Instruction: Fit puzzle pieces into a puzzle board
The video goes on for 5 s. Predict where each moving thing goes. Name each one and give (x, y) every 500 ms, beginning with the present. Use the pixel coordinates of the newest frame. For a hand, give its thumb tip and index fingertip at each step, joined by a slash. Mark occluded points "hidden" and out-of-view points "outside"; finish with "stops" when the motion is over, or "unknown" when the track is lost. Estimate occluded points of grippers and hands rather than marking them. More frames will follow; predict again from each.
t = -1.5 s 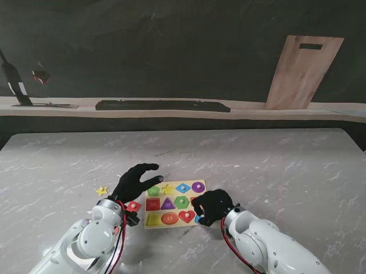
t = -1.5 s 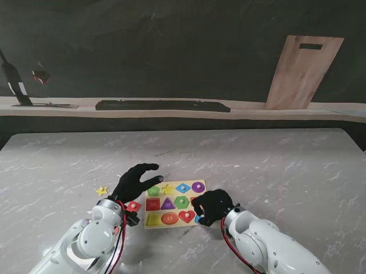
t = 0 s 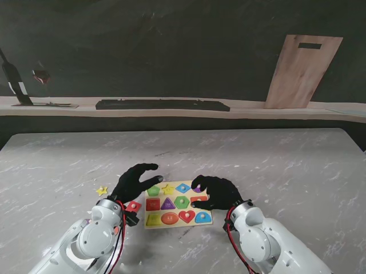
left hand: (162, 179)/(157, 167) (161, 179)/(156, 167) (160, 183)/(156, 166) (151, 193)/(146, 172) (125, 206)/(119, 190) (100, 219)/(92, 209) (97, 221)/(90, 212) (96, 222)/(90, 214) (95, 223)/(90, 217) stops
right hand: (192, 204)/(193, 187) (192, 196)/(191, 174) (197, 196)/(194, 166) (200, 201)/(194, 166) (198, 200)/(192, 167) (196, 198)/(191, 168) (196, 197)/(191, 169) (195, 196)/(192, 169) stops

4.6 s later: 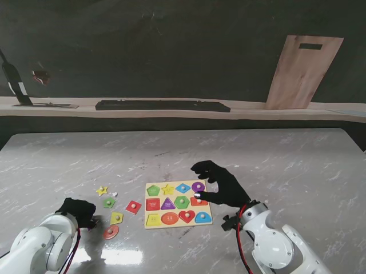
purple triangle piece: (90, 224) (90, 224) hidden hidden hidden (143, 191) (161, 190) (166, 204) stops
left hand: (95, 223)/(91, 219) (95, 223)/(92, 219) (96, 222)/(93, 218) (97, 218)/(94, 213) (114, 207)/(111, 202) (145, 193)/(141, 189) (163, 191)/(160, 188) (170, 204)/(169, 199) stops
right hand: (195, 195)/(192, 169) (195, 194)/(192, 169) (195, 194)/(192, 169) (195, 194)/(192, 169) (196, 194)/(192, 169) (200, 191)/(196, 166) (203, 189)/(200, 164) stops

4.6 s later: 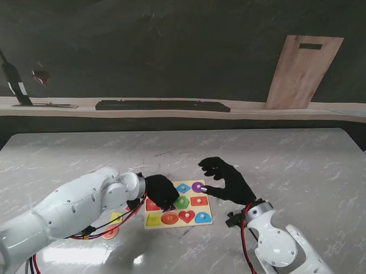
left hand: (172, 208)/(172, 203) (170, 206)/(172, 201) (169, 205)/(171, 200) (169, 205)/(171, 200) (169, 206)/(171, 200) (169, 208)/(171, 202) (160, 197)/(160, 187) (148, 188)/(146, 176) (120, 188)/(119, 177) (105, 190)/(105, 180) (101, 193)/(101, 181)
right hand: (202, 189)/(199, 164) (201, 188)/(198, 164) (201, 188)/(198, 164) (201, 187)/(198, 165) (200, 187)/(198, 165) (200, 187)/(198, 165) (199, 187)/(196, 166) (198, 187)/(195, 167) (195, 189)/(193, 168) stops

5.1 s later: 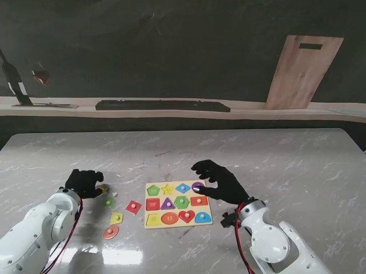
left hand: (101, 192)/(101, 181) (102, 191)/(103, 183) (103, 192)/(103, 185) (102, 192)/(103, 187) (101, 192)/(102, 188) (100, 192)/(102, 188) (101, 194)/(102, 188) (102, 193)/(102, 188) stops

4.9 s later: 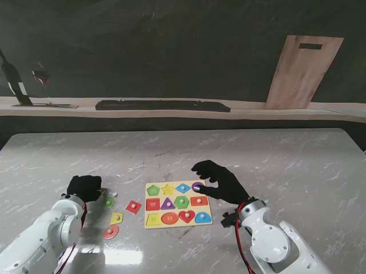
yellow star piece: (100, 192) (100, 193) (99, 193) (113, 190) (139, 186) (158, 183) (166, 185) (169, 188) stops
left hand: (100, 193)/(99, 188) (100, 193)/(99, 188) (99, 194)/(99, 189) (113, 190)/(114, 185) (139, 185)/(140, 180) (159, 183)/(160, 178) (166, 186)/(168, 181) (169, 189)/(170, 184) stops
right hand: (194, 188)/(192, 169) (195, 188)/(193, 169) (195, 188)/(193, 169) (195, 187)/(193, 169) (200, 186)/(197, 167) (203, 184)/(200, 166) stops

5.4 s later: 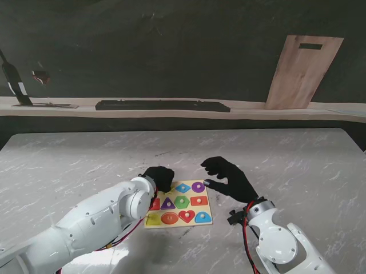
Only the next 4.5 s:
left hand: (169, 189)/(170, 184) (169, 189)/(171, 183) (171, 189)/(171, 183) (172, 185)/(170, 178) (163, 177)/(158, 169) (142, 186)/(135, 174) (121, 200)/(118, 184) (109, 206)/(110, 192) (106, 209)/(108, 196) (107, 208)/(109, 197)
right hand: (205, 182)/(201, 165) (205, 182)/(201, 165) (205, 182)/(201, 165) (204, 182)/(201, 165) (202, 183)/(198, 166) (197, 185)/(194, 169) (194, 186)/(191, 171) stops

